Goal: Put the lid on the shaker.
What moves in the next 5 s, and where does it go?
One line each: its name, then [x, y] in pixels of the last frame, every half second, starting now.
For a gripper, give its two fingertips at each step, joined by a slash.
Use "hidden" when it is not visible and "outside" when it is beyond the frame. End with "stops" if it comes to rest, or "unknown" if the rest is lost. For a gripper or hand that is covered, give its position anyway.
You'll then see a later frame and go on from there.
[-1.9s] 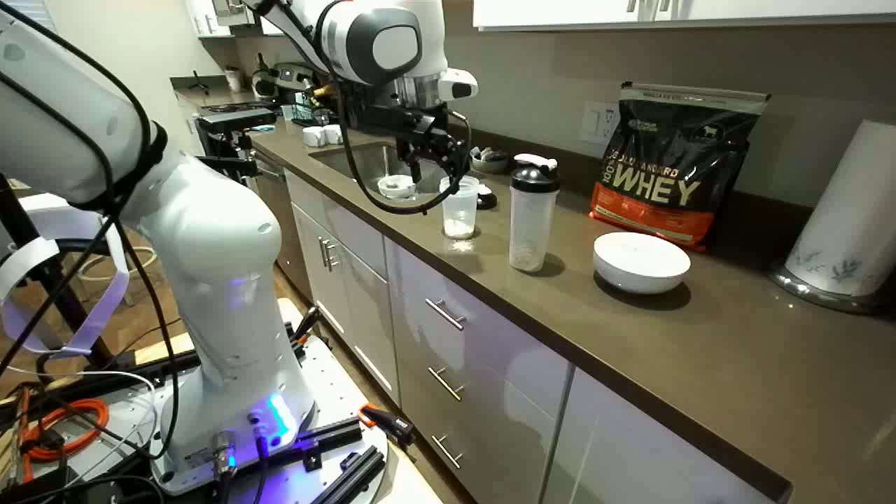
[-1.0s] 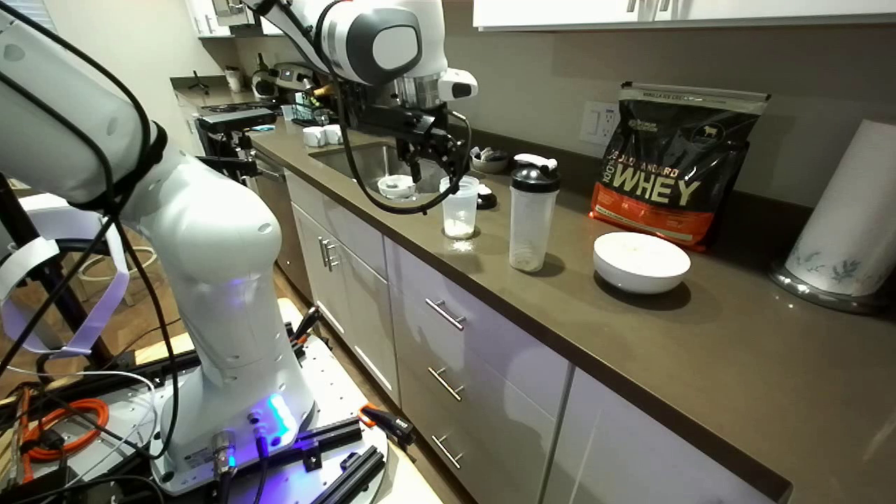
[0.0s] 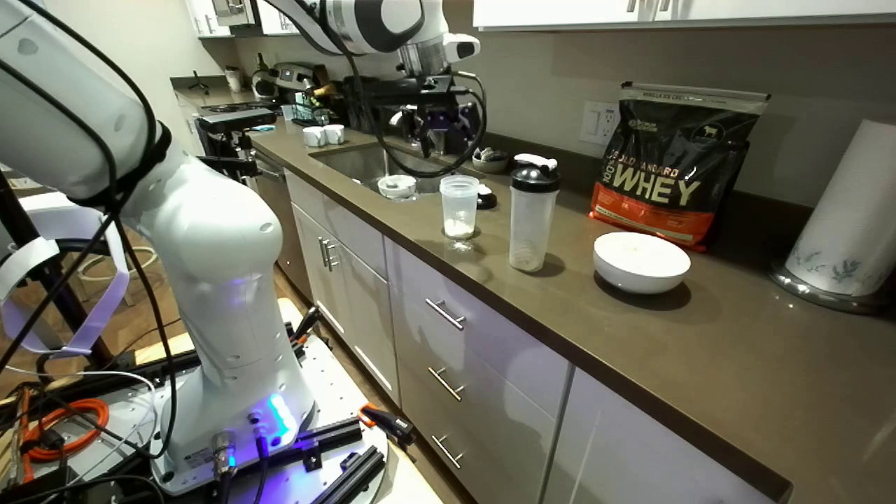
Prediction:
gripper: [469, 157]/[431, 156] [486, 154]/[448, 158] [498, 155]/[462, 160] [494, 157]/[460, 163] [495, 157]/[461, 163] [490, 158]/[456, 163] [485, 164]/[453, 170] [486, 170]/[457, 179] [489, 174]/[461, 183] [498, 179]/[470, 188] [501, 187]/[474, 194]

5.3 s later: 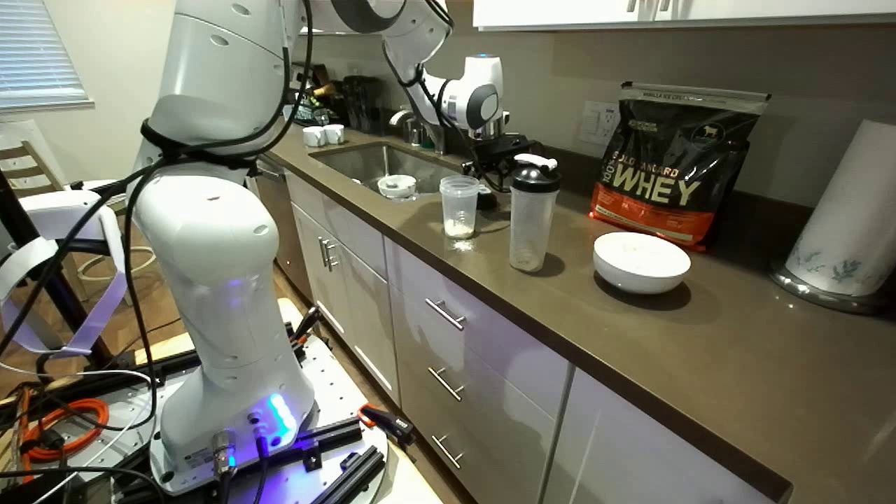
black shaker lid with white cap: [479, 197] [480, 195] [482, 193] [483, 189] [482, 179] [481, 170] [478, 161] [474, 152] [470, 153] [465, 161] [461, 169]
gripper: [500, 189]/[477, 195] [495, 192]/[483, 195] [494, 191]/[482, 193] [496, 181]/[484, 184] [494, 171]/[482, 174] [491, 164]/[478, 167] [490, 154]/[477, 158] [485, 143]/[471, 147] [479, 142]/[465, 147] [476, 153]/[460, 157] [471, 161]/[455, 164]

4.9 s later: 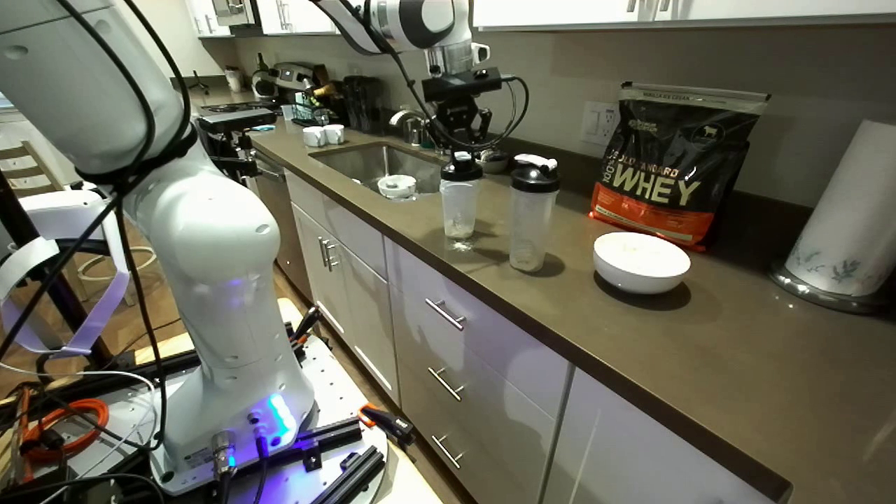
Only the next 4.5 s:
gripper: [472, 160]/[456, 164] [463, 162]/[447, 165] [460, 165]/[444, 167] [461, 169]/[445, 171] [464, 168]/[448, 170] [468, 168]/[452, 170] [469, 172]/[453, 175] [472, 173]/[451, 175] [482, 159]/[444, 164] [477, 144]/[437, 150]

